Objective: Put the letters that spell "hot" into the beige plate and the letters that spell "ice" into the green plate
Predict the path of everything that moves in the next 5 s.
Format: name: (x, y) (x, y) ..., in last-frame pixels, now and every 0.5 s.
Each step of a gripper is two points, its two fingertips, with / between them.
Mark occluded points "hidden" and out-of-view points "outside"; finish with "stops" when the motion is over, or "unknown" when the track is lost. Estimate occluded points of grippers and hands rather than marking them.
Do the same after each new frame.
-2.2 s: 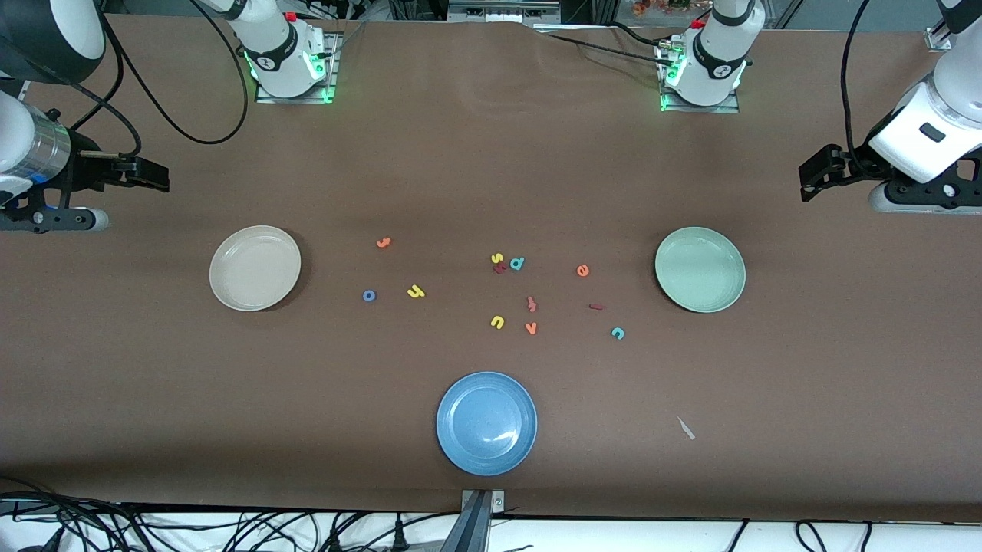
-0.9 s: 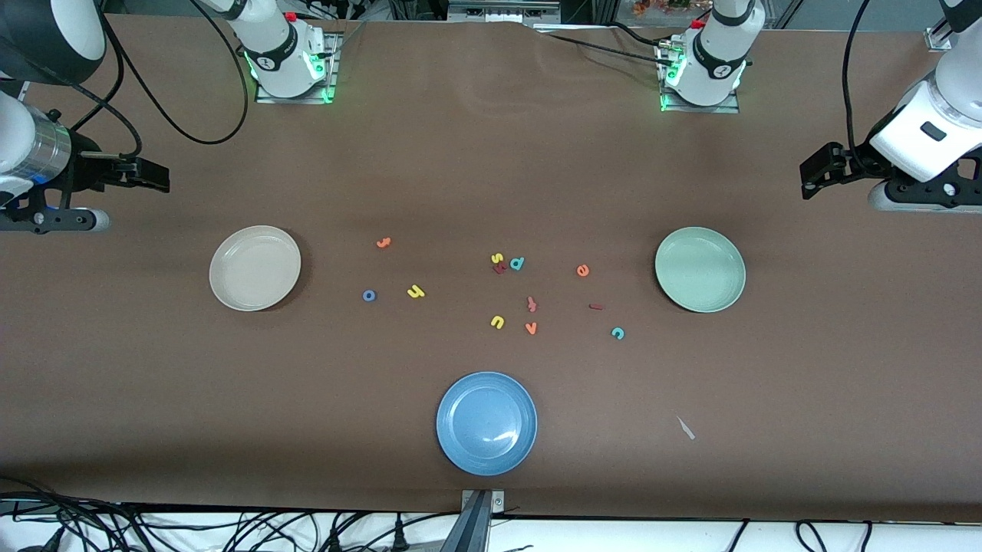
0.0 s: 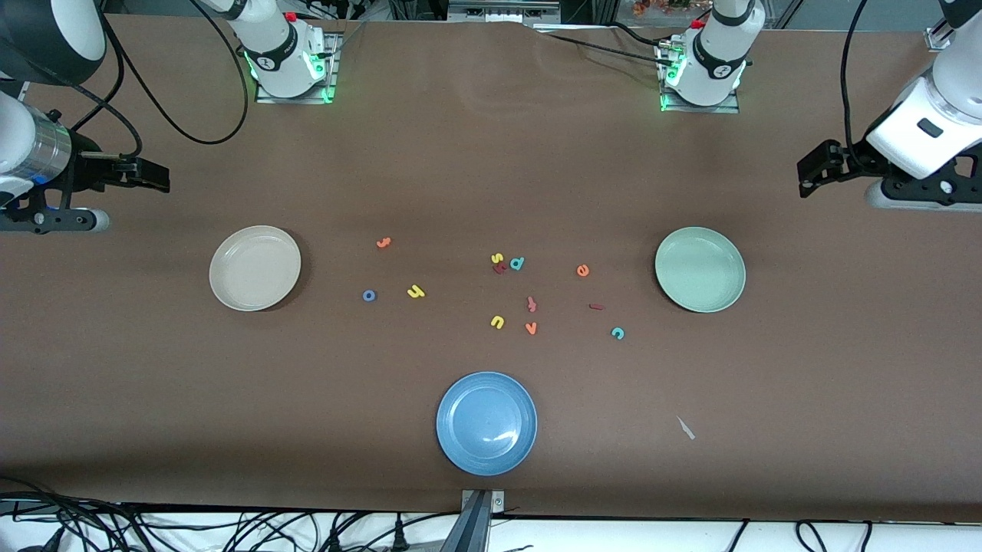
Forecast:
robot's left gripper: (802, 192)/(867, 195) (786, 176)/(851, 182) (770, 204)/(832, 210) (773, 218)/(835, 224) (777, 223)/(840, 229) (779, 224)/(842, 229) (790, 226)/(853, 230) (792, 226)/(855, 230) (791, 225)/(855, 228) (776, 221)/(838, 223) (723, 218)/(783, 225)
robot's right gripper: (107, 187)/(166, 188) (107, 187)/(166, 188) (107, 187)/(166, 188) (107, 187)/(166, 188) (107, 187)/(166, 188) (107, 187)/(166, 188) (107, 187)/(166, 188) (107, 187)/(166, 188) (107, 187)/(166, 188) (107, 186)/(166, 187) (130, 193)/(186, 196)

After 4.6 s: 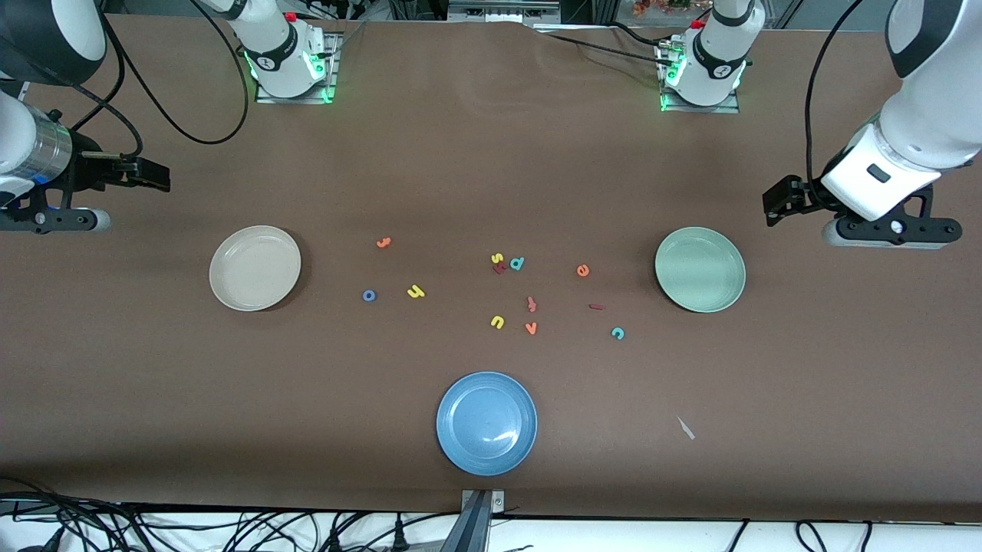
robot's left gripper: (769, 220)/(831, 222) (701, 220)/(758, 229) (636, 258)/(685, 272) (614, 262)/(650, 291) (598, 281)/(622, 317) (594, 300)/(603, 324) (595, 307)/(598, 325) (595, 306)/(597, 323) stops
robot's right gripper: (107, 186)/(166, 187) (143, 197)/(198, 201) (258, 226)/(304, 241) (341, 236)/(375, 262) (360, 240)/(386, 267) (368, 232)/(391, 259) (372, 232)/(392, 258) (379, 234)/(395, 255) (385, 241)/(393, 251) stops

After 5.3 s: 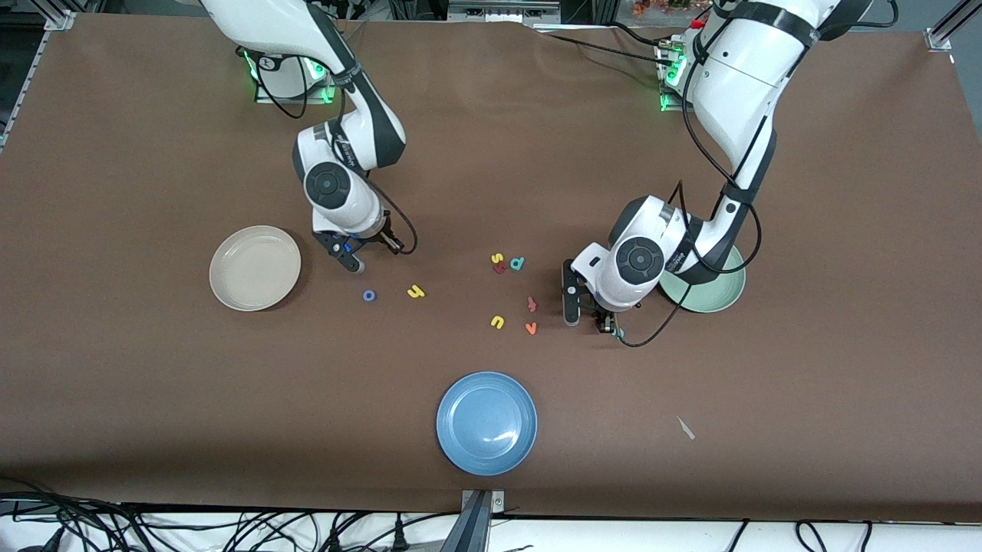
robot's left gripper: (595, 302)/(595, 315) (611, 308)/(612, 311) (677, 288)/(678, 291) (685, 264)/(687, 273) (670, 260)/(689, 298) (623, 272)/(661, 298) (629, 298)/(669, 318) (609, 321)/(647, 337) (608, 321)/(638, 334) (606, 322)/(628, 332) (613, 326)/(622, 331)
robot's right gripper: (386, 238)/(391, 243) (309, 245)/(316, 248) (257, 257)/(267, 257) (258, 263)/(296, 261) (312, 278)/(353, 275) (335, 297)/(375, 294) (348, 301)/(384, 299) (355, 298)/(382, 296) (358, 296)/(379, 295) stops

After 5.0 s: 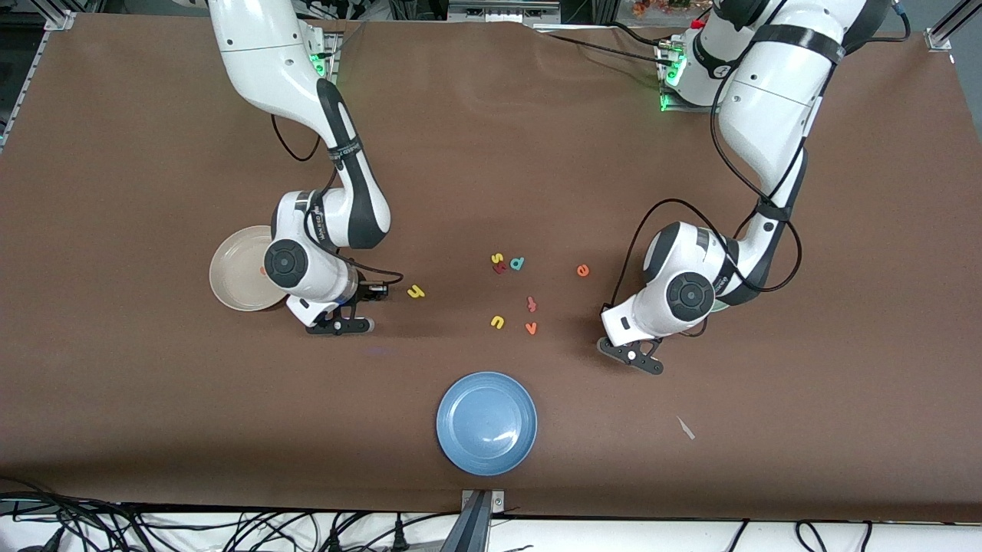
blue letter o: (368, 294) hidden hidden hidden hidden (250, 258) stops
robot's left gripper: (613, 326)/(622, 331) (633, 310)/(642, 314) (682, 274)/(691, 278) (683, 267)/(707, 278) (618, 250)/(656, 268) (561, 261)/(593, 266) (563, 262)/(591, 264) (572, 266)/(593, 267) (585, 269)/(595, 270) (661, 271)/(671, 273) (682, 268)/(703, 274)
robot's right gripper: (366, 297)/(377, 297) (334, 297)/(346, 296) (266, 276)/(278, 275) (247, 264)/(267, 262) (282, 270)/(322, 272) (345, 270)/(385, 274) (365, 279)/(405, 270) (381, 289)/(418, 274) (396, 296)/(431, 279) (406, 298)/(426, 288) (413, 296)/(423, 291)

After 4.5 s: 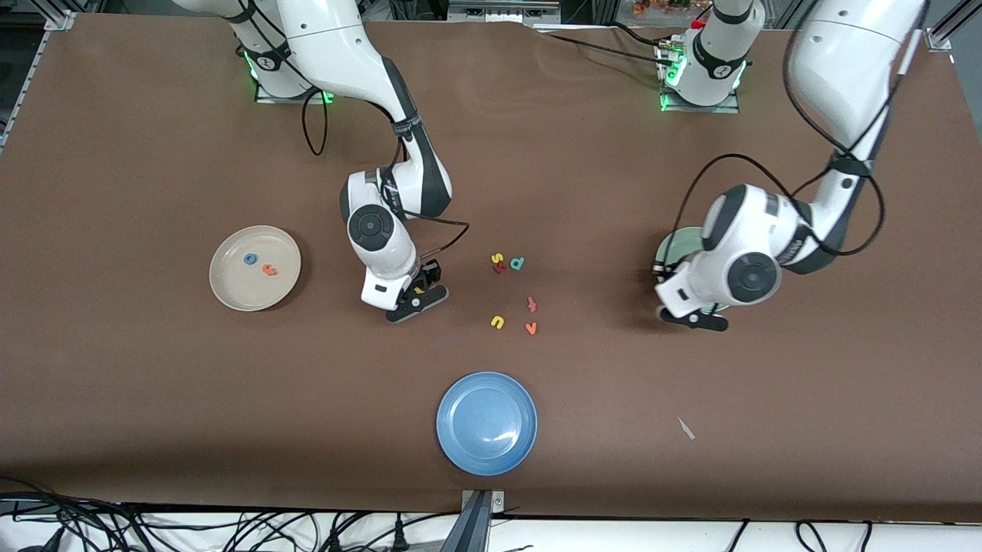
yellow letter h: (416, 291) (411, 292) (397, 292) (326, 284) (289, 265) hidden hidden hidden (285, 264) stops
robot's left gripper: (664, 271)/(675, 273) (680, 268)/(703, 274) (677, 250)/(723, 266) (669, 215)/(720, 238) (666, 213)/(719, 237) (728, 227)/(791, 244) (784, 205)/(845, 212) (790, 191)/(852, 198) stops
robot's right gripper: (407, 298)/(426, 289) (413, 296)/(423, 291) (390, 295)/(401, 291) (320, 279)/(331, 277) (277, 262)/(288, 261) (250, 263)/(277, 260) (246, 268)/(287, 269) (235, 264)/(277, 267) (175, 245)/(225, 249) (103, 148)/(162, 151) (101, 159)/(158, 162)

